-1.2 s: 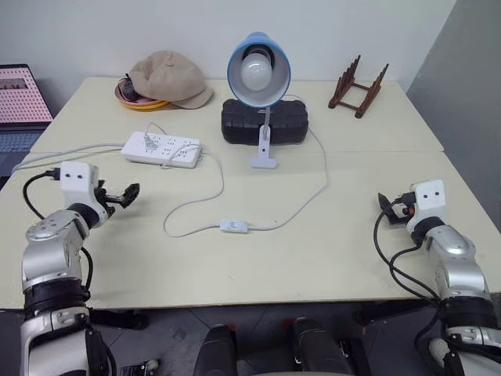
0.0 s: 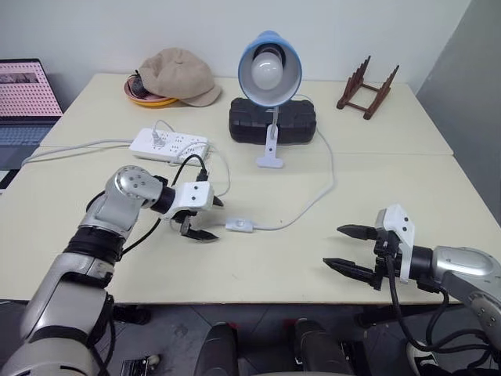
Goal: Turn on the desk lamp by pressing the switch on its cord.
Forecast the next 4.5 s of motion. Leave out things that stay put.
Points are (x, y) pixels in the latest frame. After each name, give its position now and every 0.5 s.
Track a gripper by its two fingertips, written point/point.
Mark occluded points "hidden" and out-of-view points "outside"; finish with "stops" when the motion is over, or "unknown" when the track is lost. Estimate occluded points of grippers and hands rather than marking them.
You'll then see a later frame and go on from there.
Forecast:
white inline cord switch: (240, 226) (239, 224) (247, 215) (271, 196) (290, 186) (294, 186) (294, 186) (296, 185) (291, 186) (287, 204)
left gripper: (223, 205)/(218, 238) (235, 209)/(231, 234) (244, 207)/(243, 224) (264, 192)/(270, 207) (284, 185)/(292, 199) (287, 184)/(295, 198) (288, 185)/(296, 199) (289, 186)/(296, 200) (284, 186)/(291, 200) (280, 200)/(285, 217)
right gripper: (323, 260)/(337, 229) (329, 256)/(346, 227) (327, 248)/(345, 223) (308, 215)/(323, 207) (286, 177)/(294, 188) (282, 181)/(289, 191) (286, 184)/(292, 191) (286, 186)/(290, 191) (297, 195)/(304, 196) (317, 223)/(335, 204)

